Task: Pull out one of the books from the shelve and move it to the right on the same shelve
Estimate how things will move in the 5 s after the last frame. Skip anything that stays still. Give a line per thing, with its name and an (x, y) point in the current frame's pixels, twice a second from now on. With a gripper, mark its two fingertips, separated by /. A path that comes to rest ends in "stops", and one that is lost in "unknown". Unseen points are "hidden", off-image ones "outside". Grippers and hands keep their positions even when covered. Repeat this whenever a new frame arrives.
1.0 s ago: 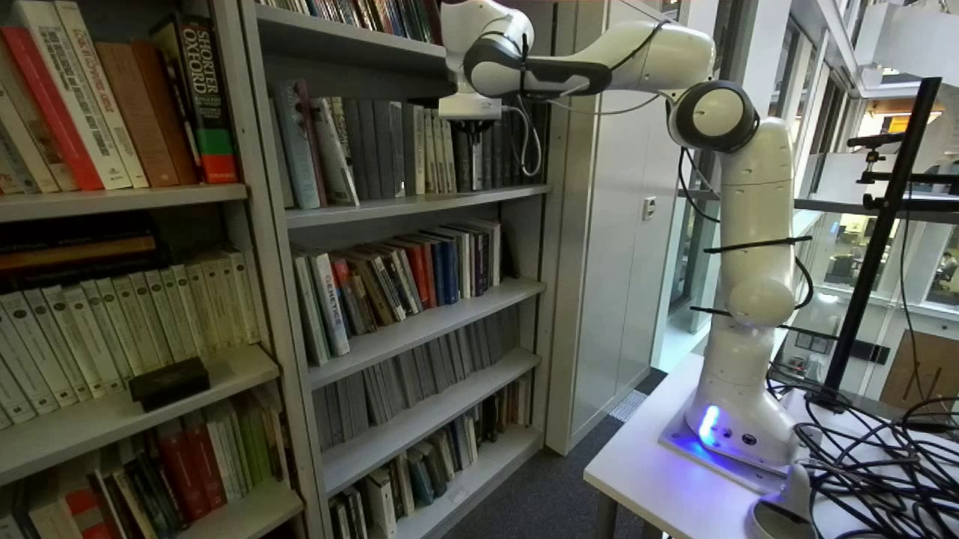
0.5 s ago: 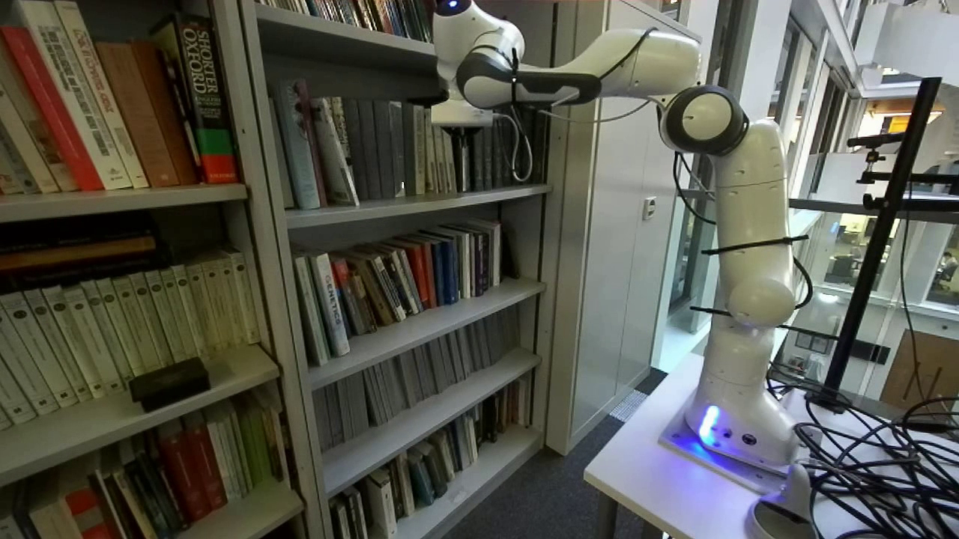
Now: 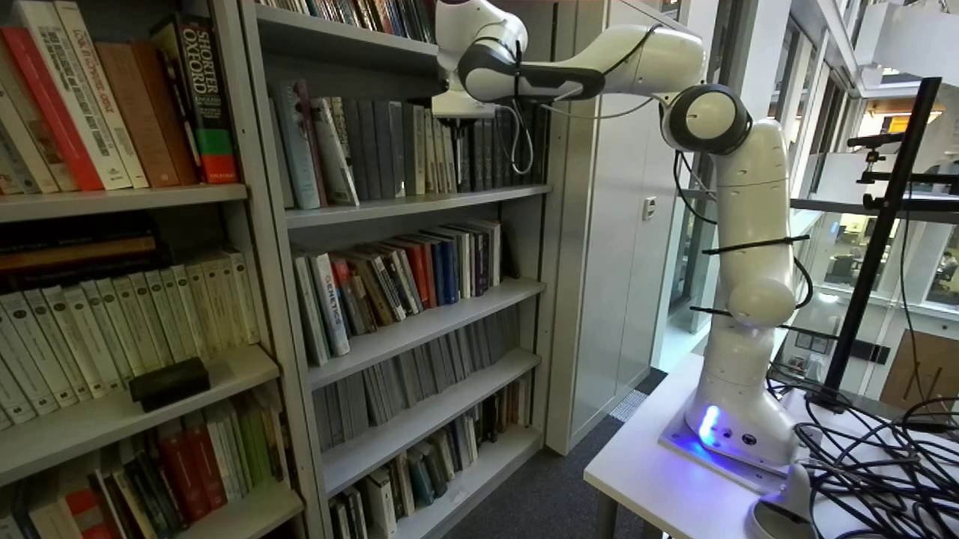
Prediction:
gripper: (460, 135)/(458, 135) (453, 132)/(451, 132) (450, 137)/(448, 137) (455, 135)/(453, 136) (463, 131)/(460, 131) (464, 135)/(461, 136) (458, 144)/(456, 144) (452, 150)/(449, 150) (456, 149)/(454, 149) (459, 152)/(455, 153) (479, 146)/(458, 149)

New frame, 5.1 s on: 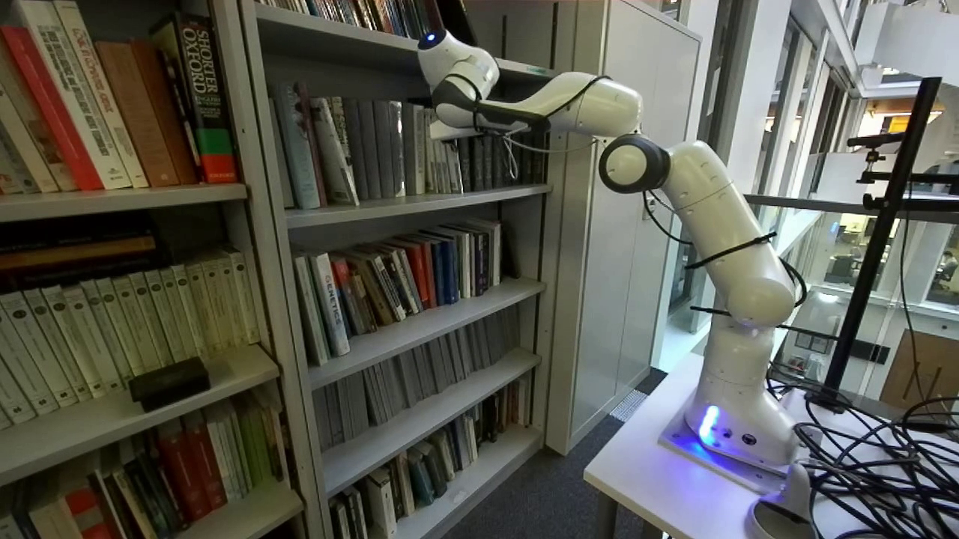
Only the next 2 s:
gripper: (483, 145)/(459, 148) (503, 140)/(473, 146) (502, 161)/(471, 166) (486, 163)/(453, 162) (485, 163)/(453, 162)

